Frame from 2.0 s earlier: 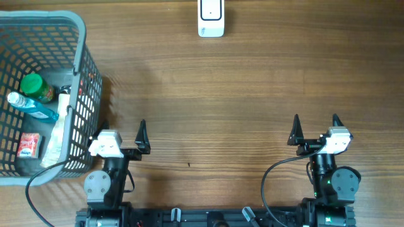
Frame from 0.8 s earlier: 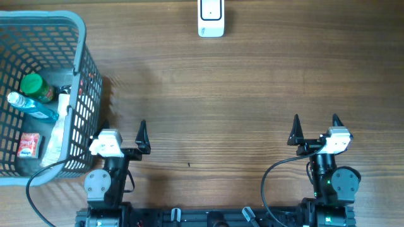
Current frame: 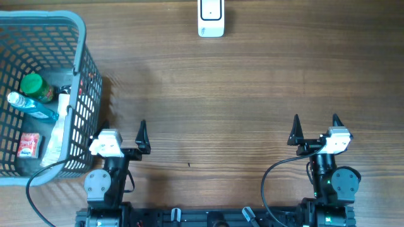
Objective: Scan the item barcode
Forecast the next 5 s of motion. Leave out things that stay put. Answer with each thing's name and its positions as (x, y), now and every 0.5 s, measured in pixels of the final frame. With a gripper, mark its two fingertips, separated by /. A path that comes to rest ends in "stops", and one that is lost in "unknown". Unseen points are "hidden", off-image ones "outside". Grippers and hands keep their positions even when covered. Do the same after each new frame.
robot's left gripper: (109, 121)/(142, 121) (109, 121)/(142, 121) (109, 121)/(142, 121) (109, 121)/(142, 121) (110, 121)/(141, 120) (112, 119)/(142, 119) (119, 105)/(151, 112) (112, 82)/(148, 94) (101, 75)/(139, 85) (6, 71)/(42, 47) outside

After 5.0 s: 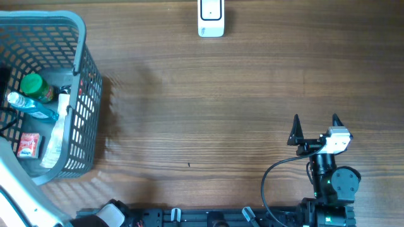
blue mouthwash bottle: (34, 108) (34, 108) (34, 108) (34, 108) (34, 108) (34, 108) (33, 107) (27, 100) (30, 70) (107, 47) (173, 61)
robot's left gripper: outside (0, 117)/(4, 80) (14, 123)/(18, 89) (17, 119)/(24, 86) (22, 118)/(28, 89) (26, 112)/(29, 98) (27, 111)/(28, 103) (12, 103)/(14, 94) (14, 82)/(14, 72) (84, 54)/(87, 46) (164, 60)/(170, 54)

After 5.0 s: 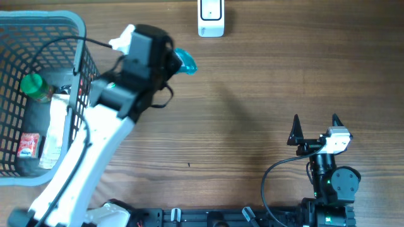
blue mouthwash bottle: (173, 61) (182, 80) (178, 90) (169, 92) (167, 92) stops
robot's left gripper: (164, 60)/(170, 54) (180, 81)/(184, 75) (165, 87)/(167, 78) (158, 101)/(163, 88) (158, 99)/(164, 81) (159, 95)/(166, 74) (157, 95)/(168, 66) (72, 58)/(91, 17) outside (12, 93)/(24, 63) (25, 96)/(39, 69)

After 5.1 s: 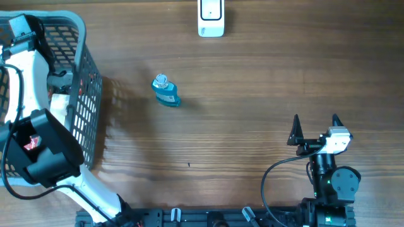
green-lidded jar: (37, 88) (37, 88) (37, 88) (37, 88) (35, 87) (21, 69) hidden hidden hidden hidden hidden
robot's left gripper: (24, 95)/(38, 68) (25, 94)/(37, 66) (27, 101)/(37, 75) (31, 96)/(37, 80) (30, 100)/(37, 85) outside (132, 40)/(148, 25) (218, 68)/(239, 62) (215, 86)/(231, 79) (208, 88)/(229, 77) (205, 66)/(236, 51)

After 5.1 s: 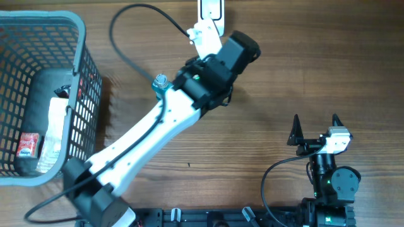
robot's left gripper: (202, 56)/(235, 41) (165, 34)/(205, 32) outside/(9, 74) (25, 151)/(27, 115) (16, 144)/(21, 109) (14, 153)/(22, 121) (18, 151)/(30, 121) (23, 154)/(32, 125) (22, 164)/(27, 134) (26, 165)/(31, 135) (27, 157)/(30, 141)

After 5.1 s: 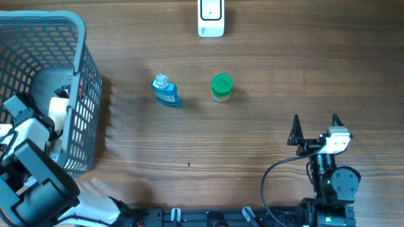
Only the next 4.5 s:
small red and white packet: hidden hidden (36, 77) (163, 119) (215, 130) stops
robot's left gripper: (27, 157)/(30, 141) (1, 131)/(4, 109) (37, 81)/(48, 66) (186, 99)/(207, 100) (190, 106)/(211, 109) (31, 53)/(76, 29) outside (17, 81)/(51, 68) (40, 69)/(71, 66) (67, 73)/(91, 72)

